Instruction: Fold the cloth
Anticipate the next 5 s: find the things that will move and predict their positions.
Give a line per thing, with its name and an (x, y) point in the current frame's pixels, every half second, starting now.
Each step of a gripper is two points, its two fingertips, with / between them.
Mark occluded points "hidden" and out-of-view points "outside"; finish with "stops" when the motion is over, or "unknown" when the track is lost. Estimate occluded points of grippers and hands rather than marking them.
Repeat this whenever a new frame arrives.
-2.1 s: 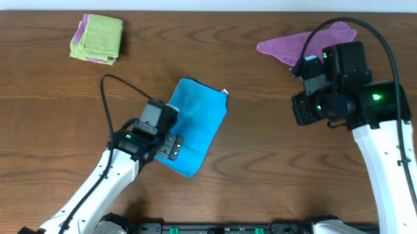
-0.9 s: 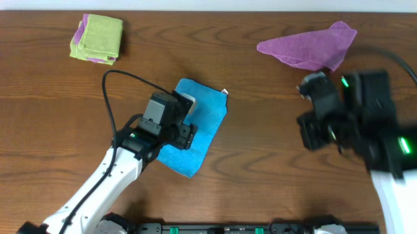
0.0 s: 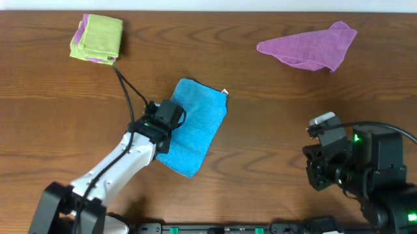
blue cloth: (192, 127) (192, 127) (191, 127) (189, 127) (188, 127) (188, 127) (189, 127) (189, 127) (187, 127) (184, 127) (169, 130)
robot's left gripper: (138, 137)/(157, 140) (135, 139)/(147, 141) (139, 140)/(148, 140) (139, 137)/(139, 137) (130, 140)/(138, 139) (140, 130)/(159, 130) (143, 137)/(156, 138) (144, 136)/(153, 137) (148, 139)/(149, 139) (127, 127)/(128, 126) (120, 134)/(121, 134)
robot's right gripper: (304, 148)/(304, 148) (304, 148)/(304, 148) (304, 147)/(304, 147) (305, 146)/(305, 146) (305, 146)/(305, 146) (305, 146)/(305, 146) (305, 146)/(305, 146) (305, 146)/(305, 146) (305, 146)/(305, 146) (305, 146)/(305, 146) (286, 126)/(286, 126)

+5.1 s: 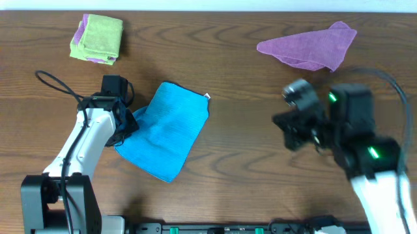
blue cloth: (166, 131) (166, 131) (166, 131) (166, 131) (176, 132) (182, 134) (179, 135) (179, 135) (179, 135) (182, 137) (187, 140)
robot's left gripper: (121, 135)/(121, 134) (121, 135)/(121, 135) (123, 136)/(123, 136) (127, 136)/(127, 136) (126, 136)/(127, 135) (126, 133)/(127, 133) (120, 137)/(137, 123) (136, 136)/(137, 136) (139, 145)/(139, 145) (141, 144)/(142, 144) (142, 142)/(142, 142)
robot's right gripper: (269, 116)/(269, 116) (207, 119)/(207, 119) (197, 125)/(197, 125) (193, 114)/(193, 114) (207, 121)/(207, 121) (244, 123)/(244, 123) (251, 110)/(251, 110) (233, 109)/(233, 109) (223, 113)/(223, 113) (221, 120)/(221, 120) (232, 142)/(232, 142)

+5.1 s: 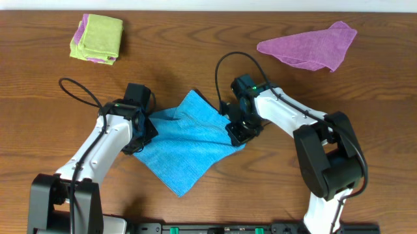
blue cloth: (188, 141) (189, 141) (189, 141) (189, 141) (204, 131) (212, 128) (216, 128) (216, 128) (214, 126) (210, 124) (199, 121)
robot's left gripper: (142, 142)/(142, 142) (144, 142)/(144, 142) (148, 144)/(148, 143) (149, 144)/(149, 144) (148, 145)/(149, 144) (151, 132)/(151, 132) (154, 122)/(155, 122) (167, 118)/(168, 117) (170, 122)/(170, 122) (163, 111)/(164, 111) (150, 106)/(151, 106)
robot's right gripper: (234, 145)/(234, 145) (221, 101)/(221, 101) (197, 108)/(197, 108) (197, 110)/(197, 110) (224, 103)/(224, 103) (243, 101)/(243, 101) (246, 106)/(246, 106) (256, 96)/(256, 96) (262, 100)/(262, 100) (264, 105)/(264, 105) (266, 110)/(266, 110)

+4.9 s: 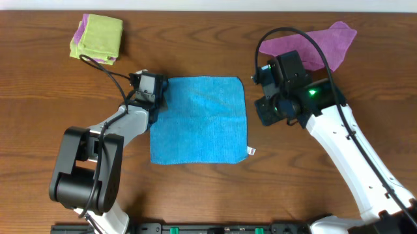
blue cloth: (199, 121) (199, 121) (199, 121) (199, 121) (199, 121) (199, 121) (199, 121) (199, 121) (199, 121) (198, 115) (198, 103)
robot's left gripper: (150, 100)/(150, 100) (128, 116)/(128, 115) (141, 166)/(142, 166) (143, 170)/(157, 156) (146, 166)/(159, 153) (150, 167)/(160, 157) (151, 168)/(160, 159) (153, 164)/(160, 157) (157, 158)/(157, 158) (159, 132)/(159, 131) (158, 111)/(159, 111)
robot's right gripper: (266, 108)/(266, 108) (278, 113)/(278, 113) (267, 148)/(267, 148) (257, 155)/(264, 154) (247, 158)/(254, 157) (244, 156)/(251, 156) (242, 156)/(250, 155) (240, 156)/(248, 155) (243, 155)/(243, 155) (236, 135)/(236, 135) (245, 110)/(245, 110)

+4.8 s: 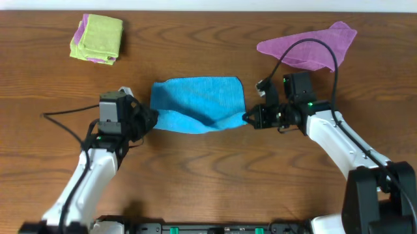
blue cloth: (198, 105) (197, 99) (197, 94) (197, 89) (197, 90) (198, 91) (198, 92) (198, 92) (198, 92) (198, 92) (197, 103)
robot's left gripper: (156, 111)/(157, 111) (147, 93)/(147, 92) (147, 74)/(147, 73) (148, 72)/(149, 72) (152, 93)/(153, 92) (146, 101)/(158, 90) (149, 83)/(149, 82) (153, 90)/(153, 90) (156, 94)/(156, 94) (158, 99)/(158, 99) (156, 111)/(156, 111)
robot's right gripper: (244, 117)/(244, 117) (240, 92)/(240, 92) (238, 73)/(238, 73) (241, 72)/(241, 72) (244, 88)/(244, 88) (241, 89)/(250, 92) (251, 72)/(251, 72) (243, 83)/(243, 83) (237, 91)/(237, 91) (237, 97)/(237, 97) (238, 109)/(238, 109)

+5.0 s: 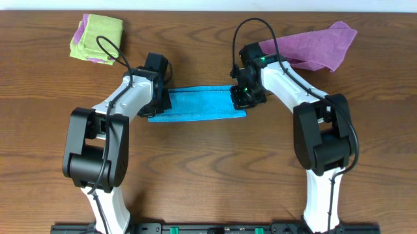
blue cloth: (197, 103) (197, 105) (197, 105) (198, 104) (198, 103) (199, 103) (217, 101) (207, 103) (198, 106) (192, 106) (187, 107)
robot's left gripper: (156, 111)/(156, 111) (156, 111)/(156, 110) (156, 110)/(157, 110) (156, 110)/(157, 110) (156, 110)/(157, 110) (159, 109)/(159, 109) (161, 73)/(162, 73) (133, 80)/(134, 79) (114, 112)/(115, 112) (115, 117)/(116, 117) (115, 119)/(116, 119)
robot's right gripper: (238, 109)/(238, 109) (243, 95)/(255, 93) (258, 104)/(266, 105) (244, 107)/(253, 109) (231, 105)/(240, 105) (237, 100)/(237, 100) (257, 95)/(257, 95) (226, 95)/(226, 95) (204, 105)/(204, 105) (190, 108)/(190, 108) (183, 101)/(183, 101)

